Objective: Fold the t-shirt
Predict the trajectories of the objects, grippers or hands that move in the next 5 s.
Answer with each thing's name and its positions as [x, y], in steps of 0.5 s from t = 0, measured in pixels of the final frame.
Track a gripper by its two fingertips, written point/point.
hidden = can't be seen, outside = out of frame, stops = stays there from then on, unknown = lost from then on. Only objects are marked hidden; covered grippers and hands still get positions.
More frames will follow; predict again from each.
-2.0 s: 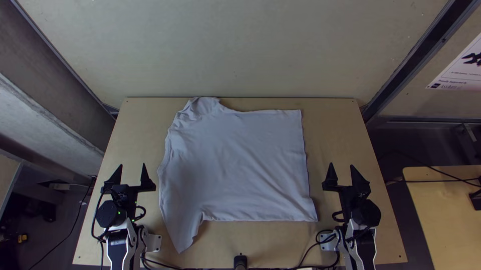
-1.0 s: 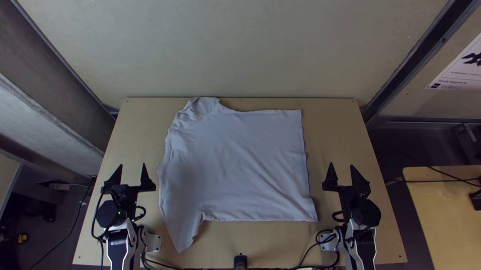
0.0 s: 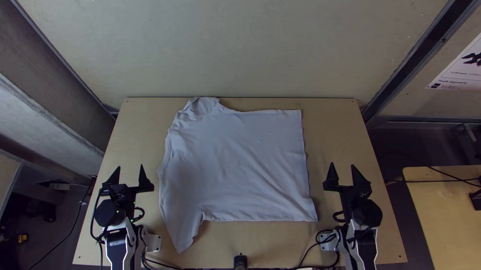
robot's left gripper: [120, 167]/[145, 166] [120, 145]/[145, 145] [120, 120]/[145, 120] [133, 98]/[156, 99] [151, 93]/[172, 94] [165, 95]/[183, 97] [178, 95]/[195, 97] [181, 101]/[198, 105] [179, 102]/[195, 106] stops
robot's right gripper: [330, 162]/[352, 164] [341, 136]/[365, 139] [340, 105]/[366, 109] [324, 91]/[348, 95] [313, 90]/[333, 95] [300, 100]/[318, 105] [295, 105]/[312, 110] [295, 104]/[312, 110] [293, 106]/[310, 112] [291, 108]/[307, 113] [287, 107]/[303, 111]

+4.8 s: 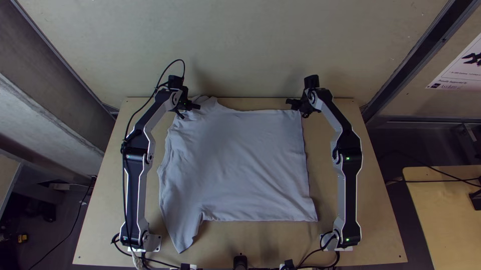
robot's left gripper: [178, 103]/[195, 107] [176, 102]/[193, 105] [175, 94]/[192, 96] [173, 95]/[191, 96] [170, 104]/[185, 105] [161, 119]/[180, 120] [171, 131]/[174, 132] [173, 145]/[173, 145] [158, 147]/[176, 146] [155, 151]/[175, 152] [156, 190]/[177, 194]
robot's right gripper: [288, 106]/[304, 111] [288, 106]/[304, 110] [293, 100]/[309, 104] [297, 98]/[313, 103] [298, 106]/[315, 110] [298, 117]/[316, 120] [302, 128]/[320, 131] [301, 140]/[320, 143] [309, 139]/[329, 142] [320, 144]/[342, 148] [316, 161]/[339, 167]

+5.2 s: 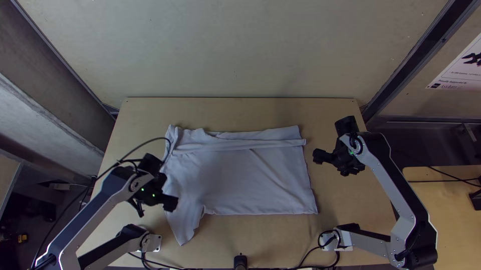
light grey t-shirt: [234, 175] [234, 175] [234, 175] [234, 175] [234, 175] [234, 175] [234, 174] [234, 169] [234, 158] [234, 153] [234, 151]
robot's left gripper: [155, 202]/[175, 208] [155, 215]/[176, 220] [159, 218]/[179, 227] [166, 215]/[184, 225] [167, 210]/[186, 220] [165, 208]/[184, 216] [172, 207]/[175, 208] [166, 193]/[170, 194] [162, 177]/[162, 177] [165, 156]/[165, 156] [171, 142]/[171, 142]
robot's right gripper: [315, 162]/[338, 169] [315, 163]/[337, 169] [312, 178]/[335, 180] [309, 203]/[331, 201] [307, 211]/[328, 209] [305, 214]/[325, 211] [302, 214]/[322, 210] [305, 197]/[325, 196] [303, 171]/[323, 172] [297, 151]/[317, 153] [293, 141]/[312, 143]

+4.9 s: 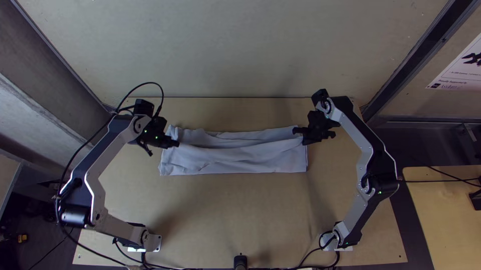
light grey t-shirt: [234, 151] [233, 149] [233, 149] [233, 149] [233, 149] [233, 149] [234, 149] [229, 149] [195, 149] [162, 147] [170, 147]
robot's left gripper: [170, 145]/[170, 145] [176, 137]/[176, 137] [166, 138]/[183, 141] [152, 138]/[168, 136] [157, 146]/[167, 139] [163, 152]/[171, 144] [184, 152]/[194, 146] [179, 152]/[193, 146] [137, 146]/[154, 144] [99, 138]/[121, 140] [116, 127]/[137, 137]
robot's right gripper: [294, 143]/[313, 145] [290, 139]/[308, 141] [297, 137]/[315, 138] [319, 119]/[339, 122] [330, 114]/[353, 118] [329, 119]/[351, 122] [326, 121]/[349, 124] [325, 128]/[348, 131] [319, 127]/[340, 131] stops

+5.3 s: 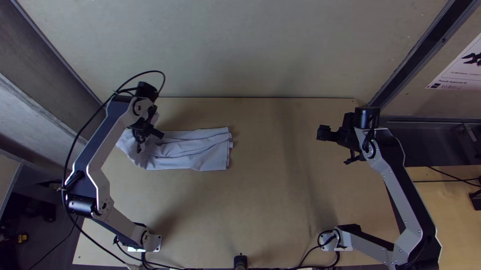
light grey t-shirt: [174, 147] [186, 148] [193, 148] stops
robot's left gripper: [127, 125]/[149, 136] [157, 129]/[175, 141] [176, 133]/[193, 145] [195, 137]/[212, 148] [240, 146]/[259, 151] [216, 122]/[236, 126] [147, 100]/[171, 103] [96, 109]/[127, 112] [102, 148]/[133, 150] [116, 157]/[143, 158] [132, 166]/[155, 167]
robot's right gripper: [316, 129]/[338, 133] [317, 128]/[339, 132] [316, 133]/[338, 137] [313, 138]/[334, 141] [311, 143]/[332, 146] [324, 117]/[348, 119] [355, 75]/[384, 78] [398, 89]/[434, 94] [392, 153]/[429, 154] [350, 153]/[378, 154] [329, 162]/[352, 163]

